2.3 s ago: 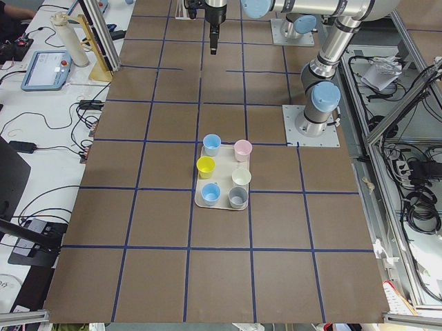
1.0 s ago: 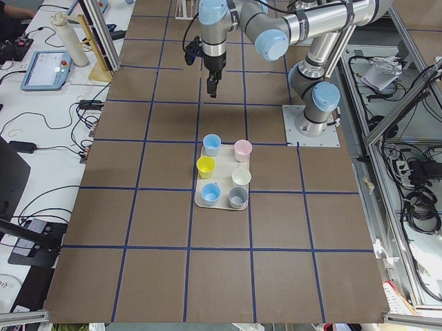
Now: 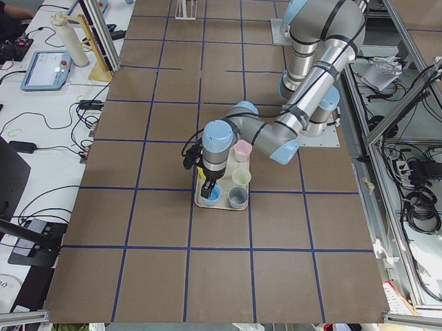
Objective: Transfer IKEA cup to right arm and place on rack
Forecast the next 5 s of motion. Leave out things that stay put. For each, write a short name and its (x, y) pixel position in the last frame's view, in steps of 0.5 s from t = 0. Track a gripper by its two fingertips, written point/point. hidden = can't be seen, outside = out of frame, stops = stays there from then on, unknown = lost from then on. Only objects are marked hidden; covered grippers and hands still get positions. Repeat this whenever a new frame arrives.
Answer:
light blue cup: (211, 194) hidden hidden hidden (215, 194) (214, 185) hidden hidden (212, 14) hidden hidden
robot's left gripper: (208, 195)/(217, 176) (207, 207)/(215, 187) (203, 214)/(211, 195) (206, 214)/(212, 199) (211, 204)/(212, 203) (210, 193)/(210, 192) (206, 129)/(206, 128) (212, 61)/(212, 60) (213, 29)/(213, 28) (213, 9)/(213, 8) outside

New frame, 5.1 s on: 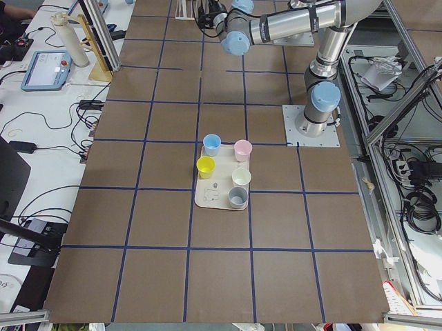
robot's left gripper: outside outside outside outside outside outside outside outside outside (213, 26)/(210, 6) (215, 55)/(210, 34)

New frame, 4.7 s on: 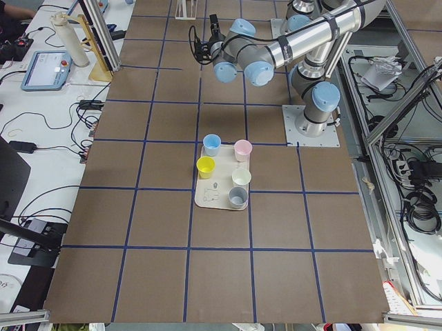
robot's left gripper: (215, 37)/(212, 16) (213, 64)/(209, 43) (211, 72)/(210, 53) (212, 59)/(213, 44) (211, 51)/(211, 37) stops

